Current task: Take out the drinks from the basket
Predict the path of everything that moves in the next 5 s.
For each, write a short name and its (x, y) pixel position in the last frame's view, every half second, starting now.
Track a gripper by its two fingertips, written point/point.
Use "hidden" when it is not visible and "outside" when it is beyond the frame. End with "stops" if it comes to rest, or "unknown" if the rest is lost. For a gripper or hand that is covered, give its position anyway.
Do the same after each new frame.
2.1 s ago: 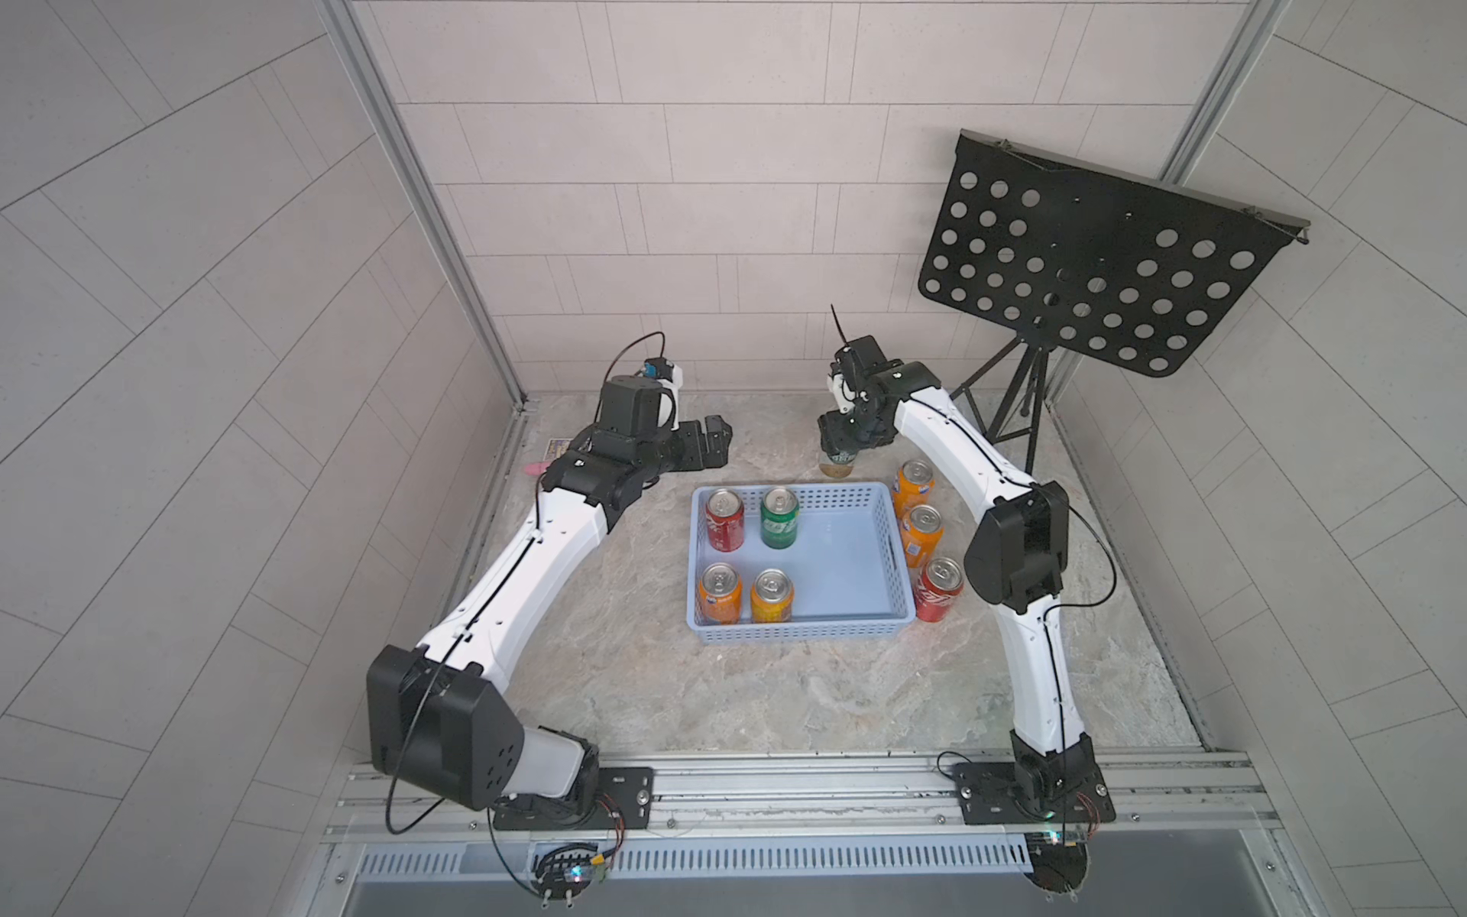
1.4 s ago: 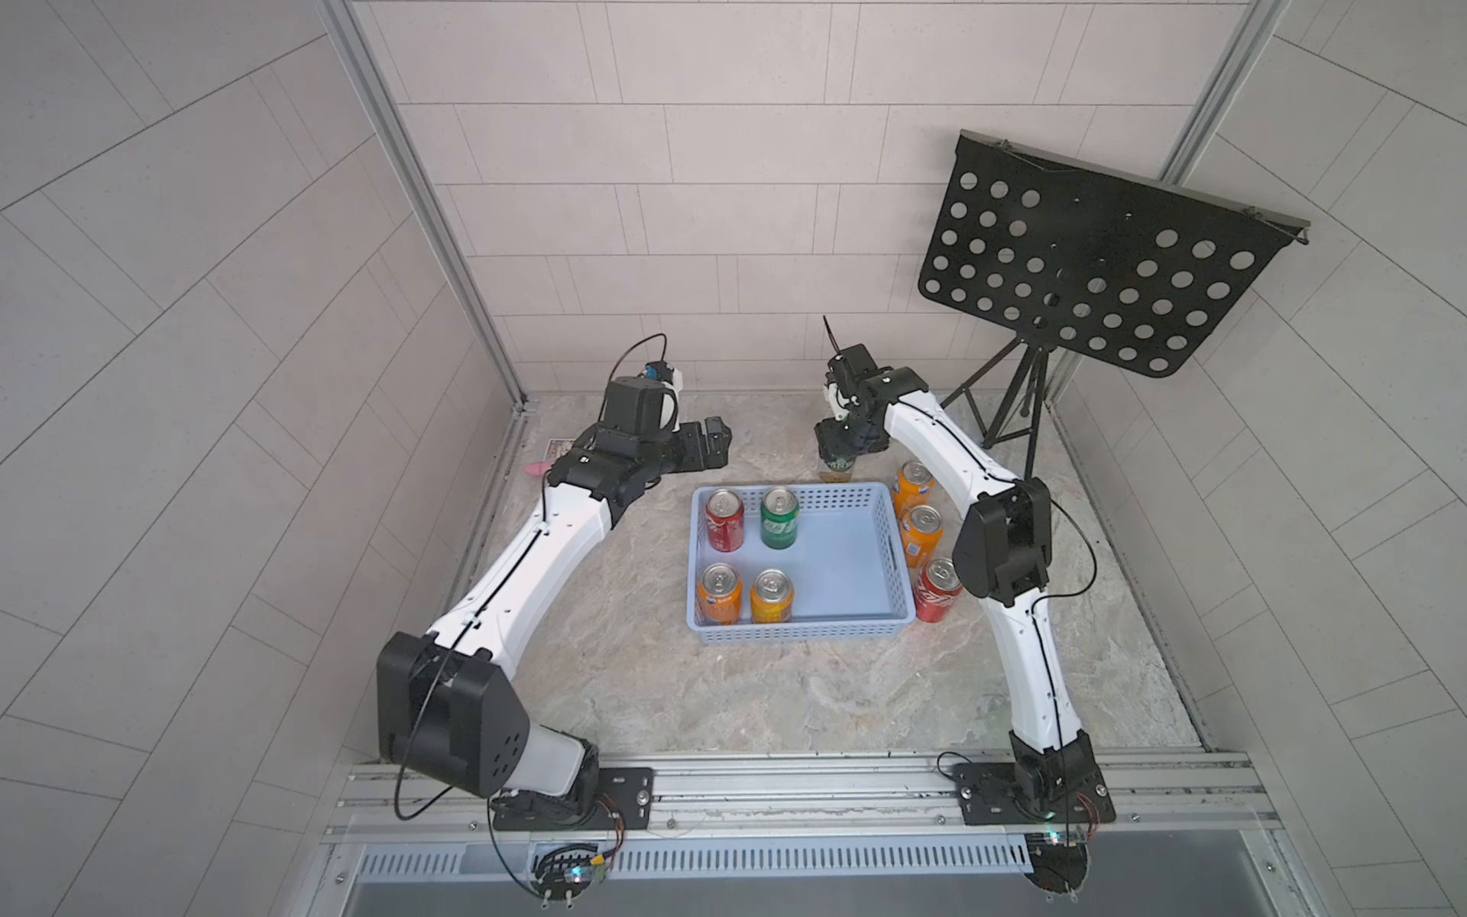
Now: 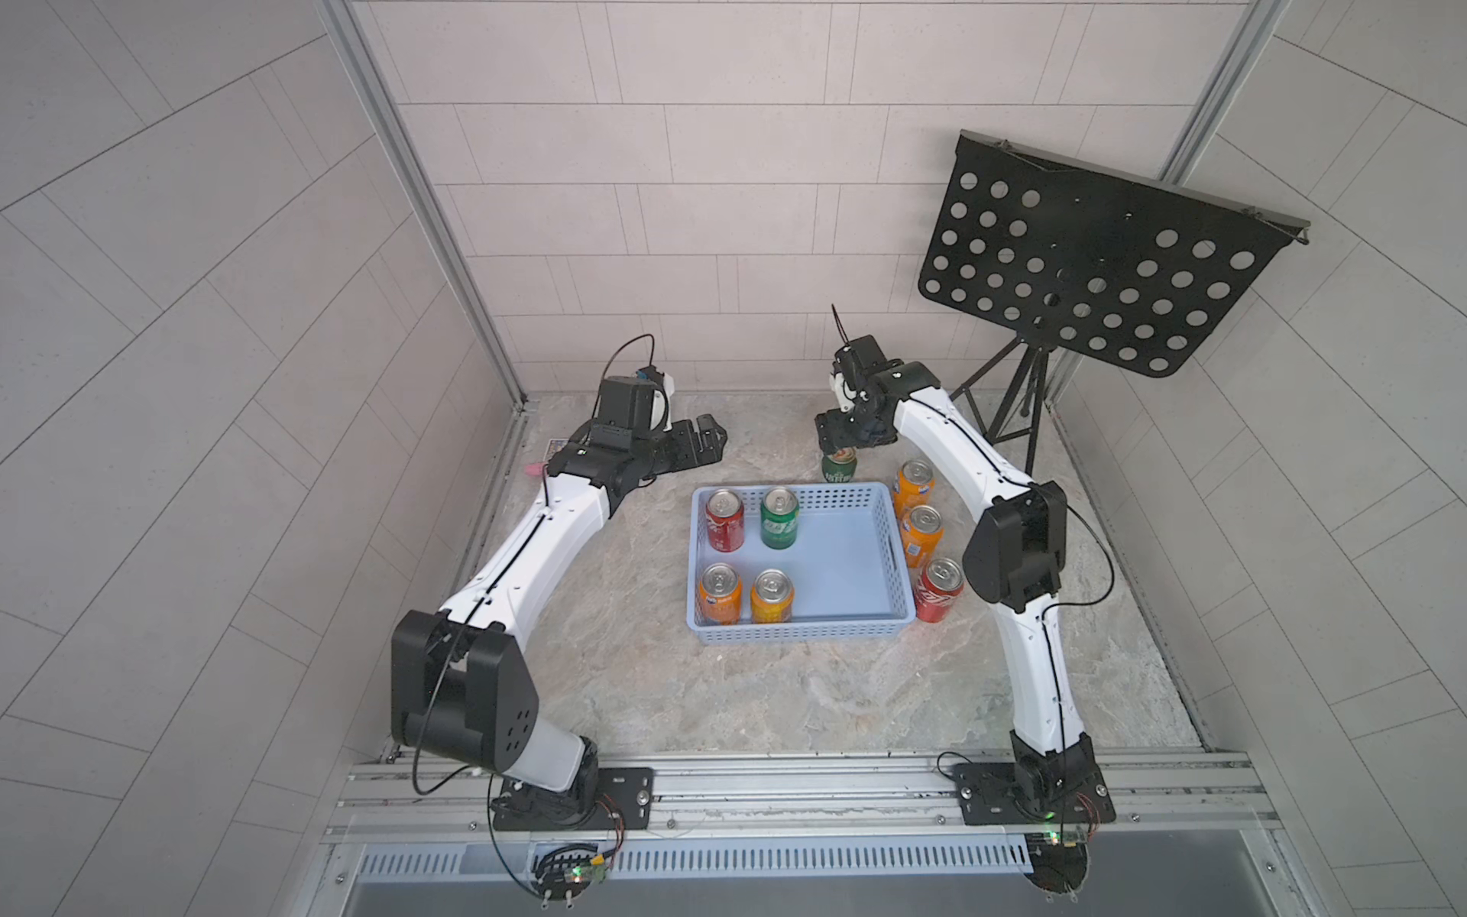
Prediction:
green can with silver top: (779, 516) (779, 516) (779, 516) (779, 516) (779, 516) (780, 516) (782, 519) (789, 515) (802, 505) (835, 531) (861, 581)
left gripper: (722, 424)/(724, 456) (696, 433)/(700, 465) (669, 442)/(676, 475) stops
right gripper: (821, 445)/(855, 445) (795, 464)/(825, 469) (770, 484)/(795, 493) (763, 495)/(794, 503) (757, 505)/(794, 512) (760, 509)/(796, 514) (764, 510)/(798, 514) (770, 506)/(805, 509) (784, 495)/(818, 501) (818, 520)/(851, 534) (847, 569)/(878, 593)

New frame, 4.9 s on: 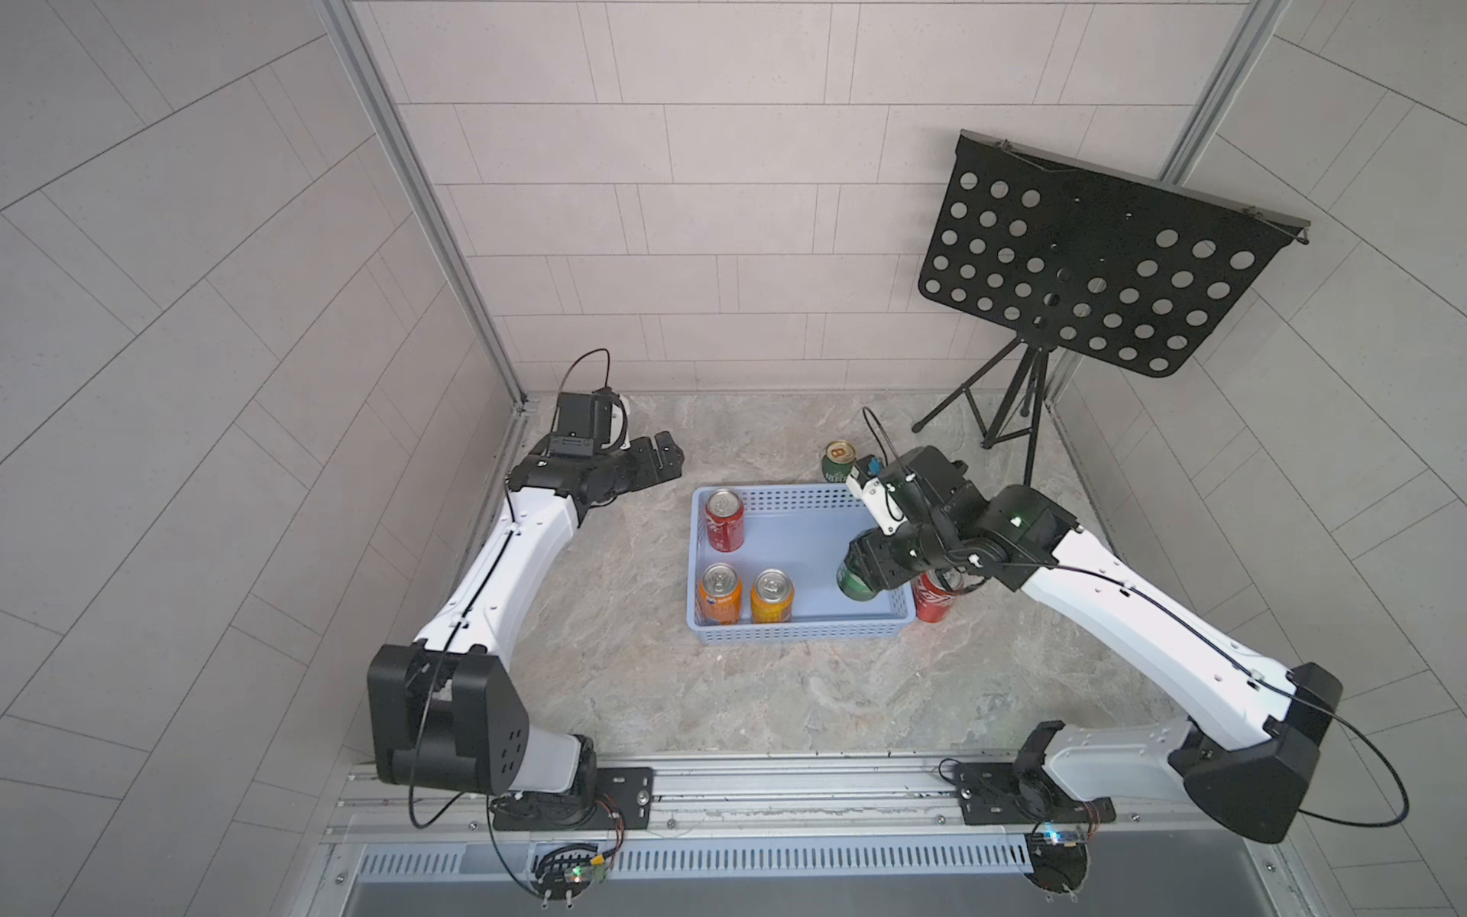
green can with silver top: (862, 571) (857, 629) (854, 665) stops
left gripper: (676, 440)/(681, 472) (685, 442)/(689, 476) (689, 445)/(692, 479) (687, 446)/(691, 479) (685, 447)/(689, 480) (675, 447)/(681, 480) (640, 445)/(650, 475) (655, 450)/(668, 476) (653, 456)/(667, 481) (637, 452)/(652, 478) (629, 452)/(645, 477)
right gripper: (848, 559)/(878, 582) (843, 619)/(876, 647) (837, 659)/(872, 689) (832, 664)/(868, 692) (826, 664)/(862, 692) (810, 633)/(846, 660) (771, 534)/(800, 562) (746, 500)/(771, 526) (708, 497)/(736, 518) (699, 501)/(737, 516) (700, 506)/(739, 516)

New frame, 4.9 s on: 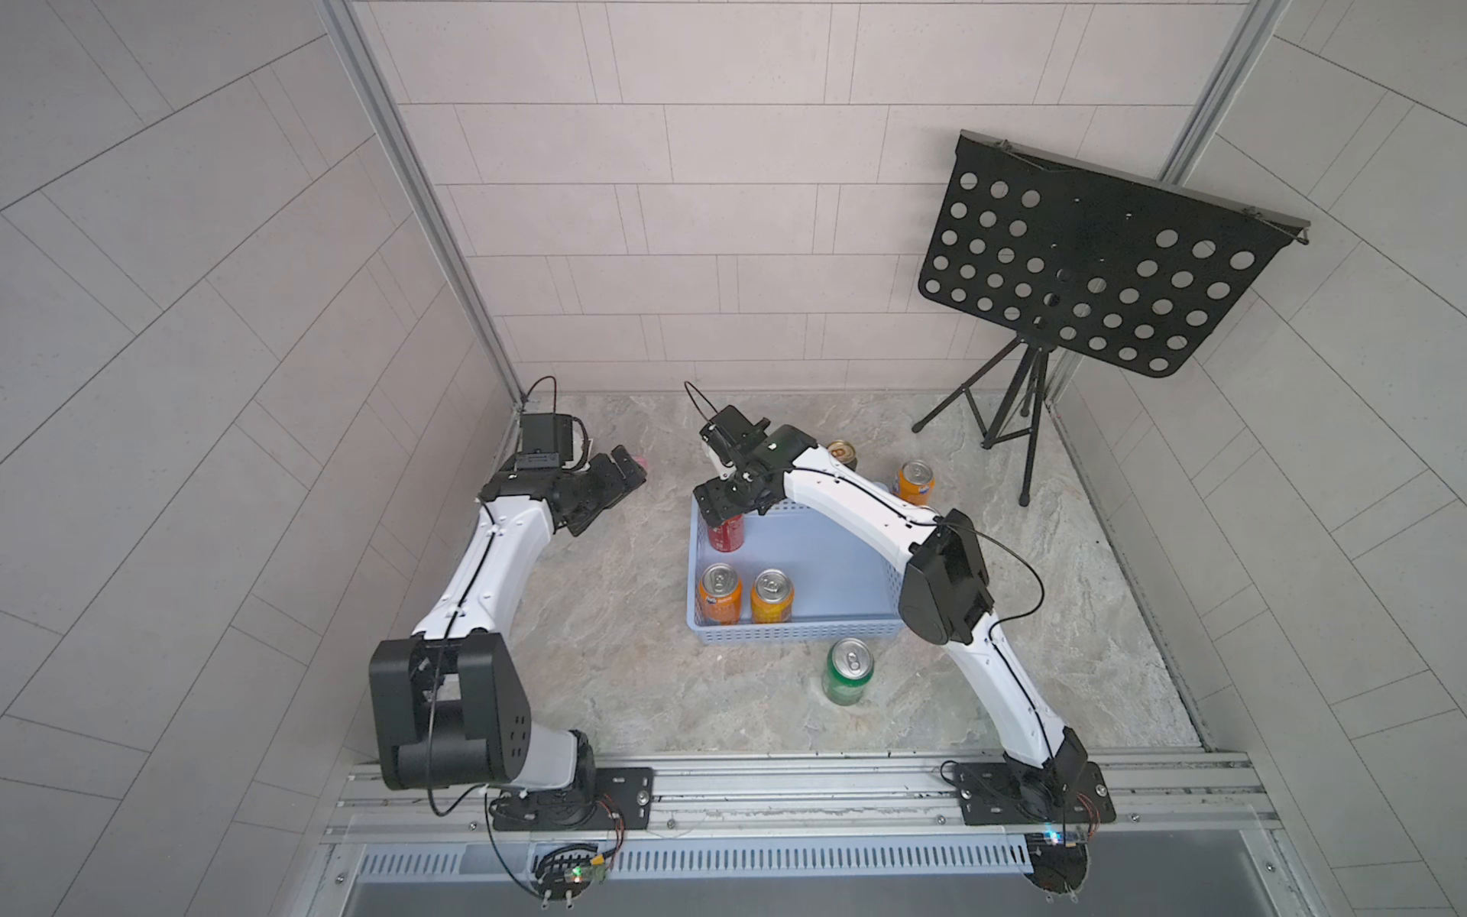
red cola can: (724, 518) (724, 518) (734, 522) (745, 484) (760, 451) (776, 443) (782, 444) (785, 454) stops
left gripper: (628, 452)/(644, 477) (630, 452)/(646, 477) (625, 444)/(641, 471) (640, 433)/(654, 463) (655, 418)/(669, 446) (665, 416)/(678, 444) stops
right gripper: (699, 504)/(738, 516) (703, 512)/(740, 518) (713, 515)/(750, 520) (726, 477)/(761, 482) (744, 444)/(776, 448) (760, 436)/(791, 441) (764, 438)/(798, 443) (766, 448)/(801, 451) stops

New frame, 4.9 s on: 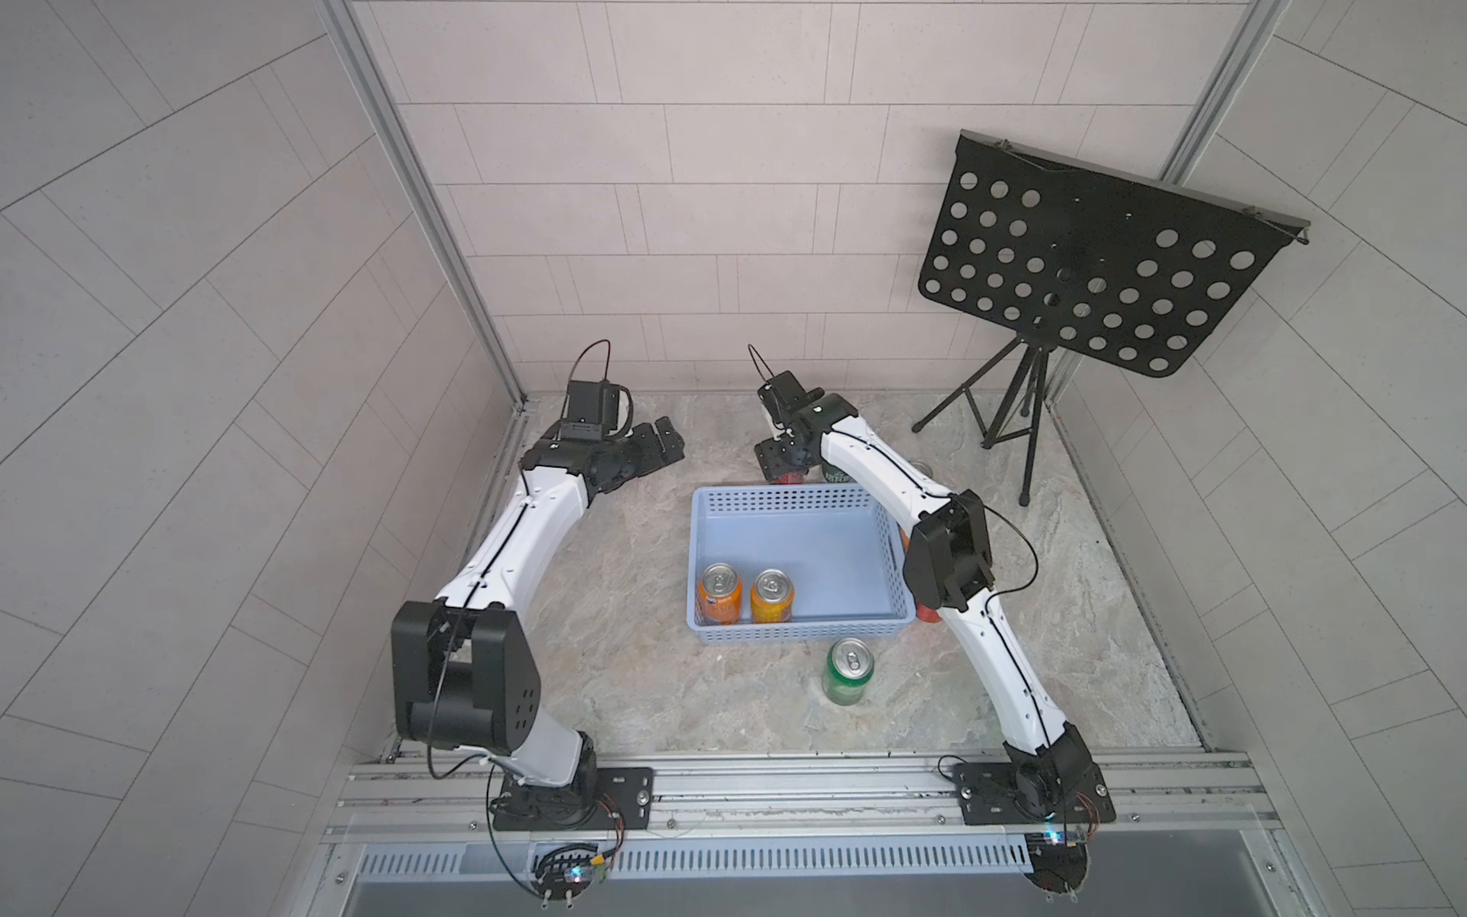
left gripper: (672, 422)/(683, 452) (672, 422)/(683, 452) (672, 422)/(683, 452) (673, 429)/(684, 460) (679, 458)/(692, 488) (691, 479)/(704, 510) stops
right gripper: (763, 461)/(807, 463) (763, 446)/(802, 450) (771, 434)/(803, 444) (794, 452)/(820, 472) (810, 503)/(836, 527) (798, 549)/(828, 575) (774, 576)/(807, 603) (754, 591)/(789, 617) (751, 599)/(786, 622) (753, 592)/(788, 617) (757, 578)/(792, 604)

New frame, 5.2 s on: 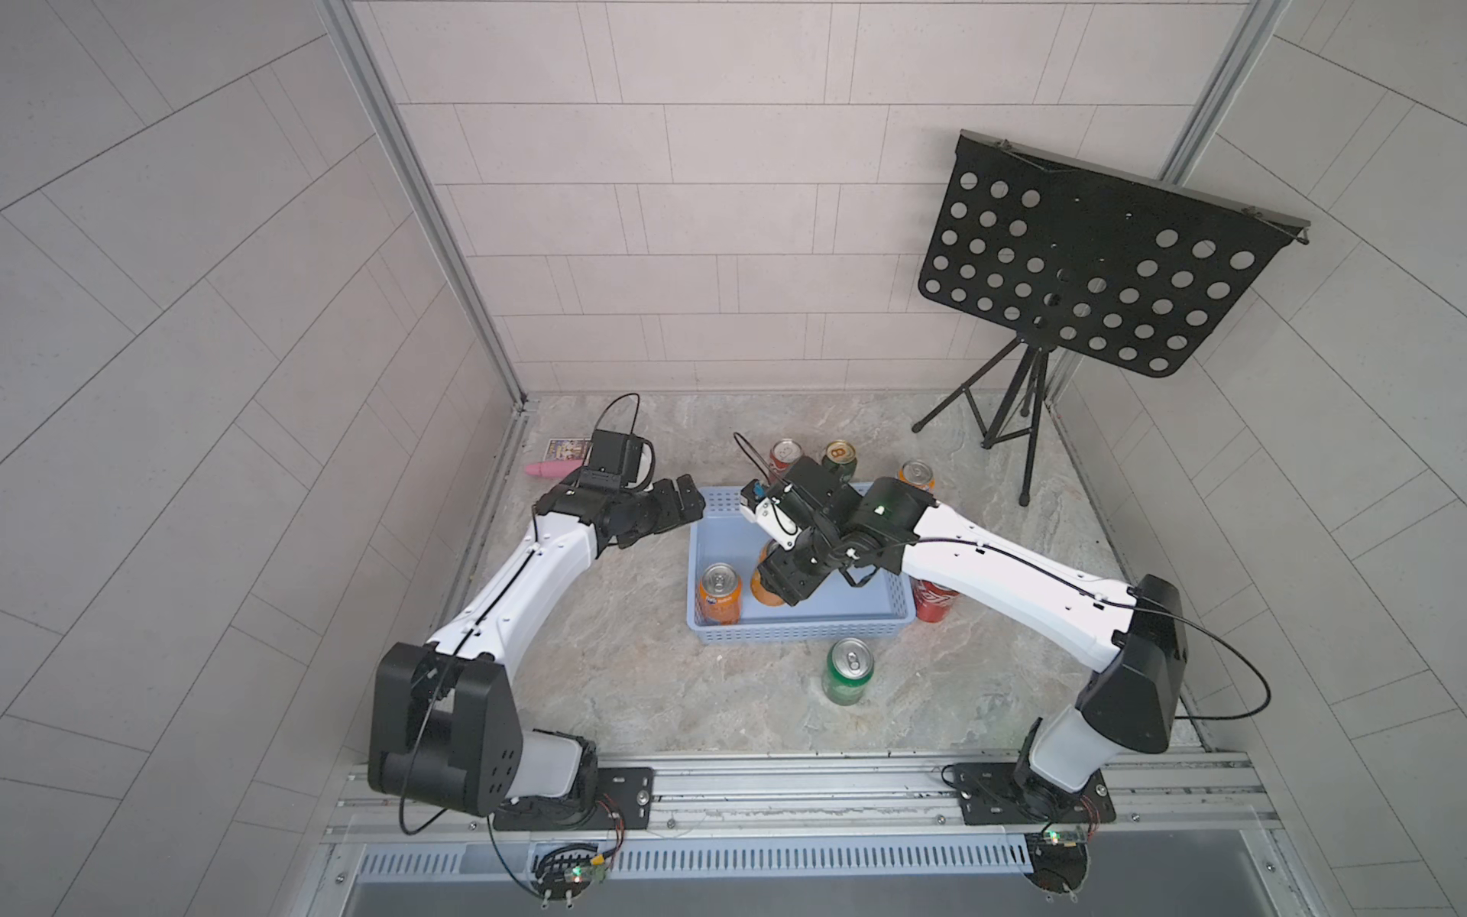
yellow-orange soda can: (775, 575) (770, 621) (770, 645) hidden hidden hidden hidden (766, 669) stops
left gripper: (690, 479)/(701, 514) (688, 479)/(699, 514) (681, 479)/(693, 514) (676, 479)/(688, 514) (675, 479)/(686, 514) (673, 479)/(684, 514) (661, 476)/(673, 509) (642, 471)/(658, 502) stops
right gripper: (759, 573)/(793, 598) (759, 626)/(795, 656) (754, 652)/(791, 682) (744, 673)/(782, 703) (739, 680)/(778, 710) (733, 682)/(772, 713) (721, 648)/(757, 680) (707, 593)/(738, 625) (693, 580)/(725, 610) stops

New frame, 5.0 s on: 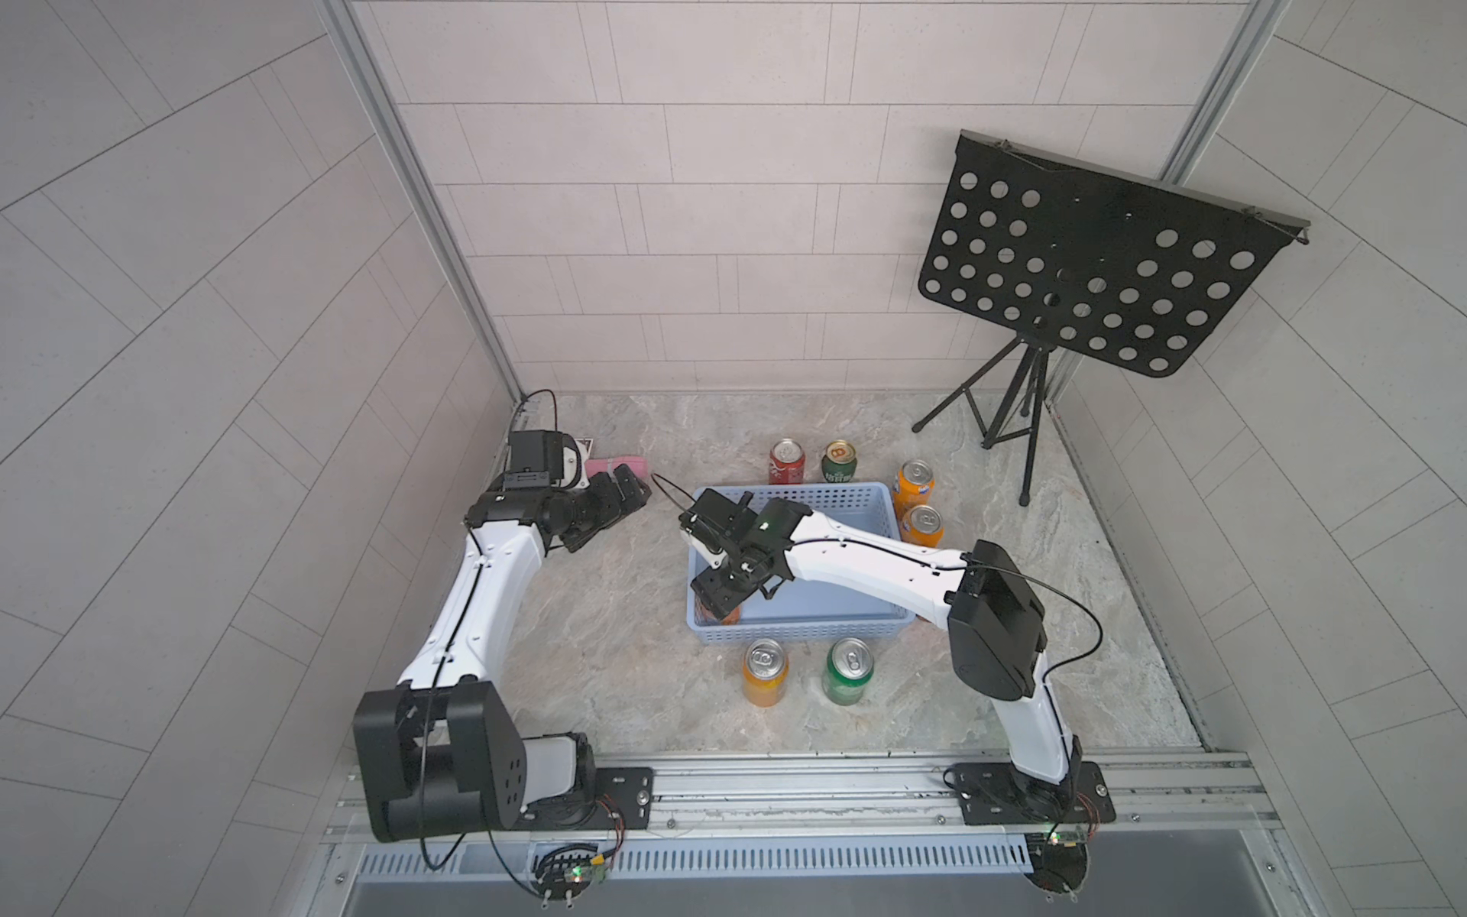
orange soda can: (720, 594) (727, 596) (712, 558) (684, 533) (663, 568) (665, 589) stops
left gripper: (633, 468)/(649, 497) (633, 465)/(651, 495) (621, 445)/(642, 473) (608, 438)/(629, 466) (594, 441)/(615, 468) (594, 447)/(617, 472) (589, 447)/(612, 472) (589, 447)/(612, 472) (603, 460)/(621, 487) (611, 480)/(626, 510) (597, 498)/(614, 528)
right gripper: (694, 587)/(729, 614) (699, 587)/(733, 614) (690, 547)/(722, 575) (666, 522)/(696, 556) (641, 559)/(673, 591) (635, 582)/(669, 612) (631, 592)/(666, 623) (625, 591)/(660, 623) (664, 563)/(699, 594) (758, 537)/(788, 570) (894, 521)/(913, 555)

